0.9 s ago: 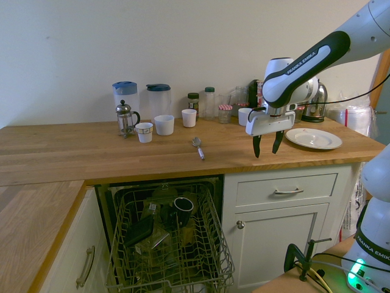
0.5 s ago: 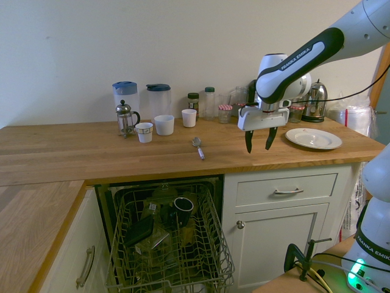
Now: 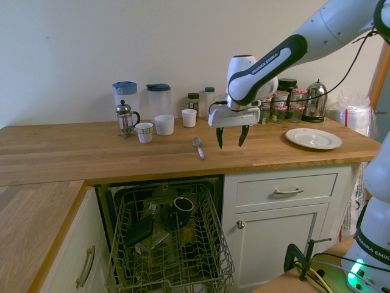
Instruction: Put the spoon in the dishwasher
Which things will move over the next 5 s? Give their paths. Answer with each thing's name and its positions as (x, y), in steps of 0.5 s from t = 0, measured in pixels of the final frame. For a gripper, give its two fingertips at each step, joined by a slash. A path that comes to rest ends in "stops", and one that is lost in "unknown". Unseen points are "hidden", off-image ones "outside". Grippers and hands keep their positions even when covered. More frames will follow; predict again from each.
metal spoon with white handle: (199, 148) (199, 148) (199, 148) (199, 148) (199, 148) (199, 148) (201, 148) (203, 147) (204, 155) (206, 171) (207, 195)
robot gripper: (221, 148)/(239, 146) (199, 145)/(219, 144) (195, 148)/(215, 147) (193, 151)/(212, 150) (193, 151)/(209, 150) (198, 150)/(205, 149) (200, 149)/(203, 149) (202, 148)/(205, 148) (204, 156)/(207, 155) (205, 171)/(208, 171) (205, 195)/(209, 194)

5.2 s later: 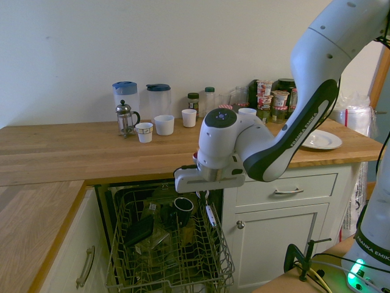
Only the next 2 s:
metal spoon with white handle: (207, 207) (203, 227) (199, 240) (196, 251) (193, 261)
robot gripper: (205, 206)/(209, 206) (200, 226)/(204, 226) (196, 236)/(206, 234) (192, 246)/(208, 242) (188, 254)/(210, 249)

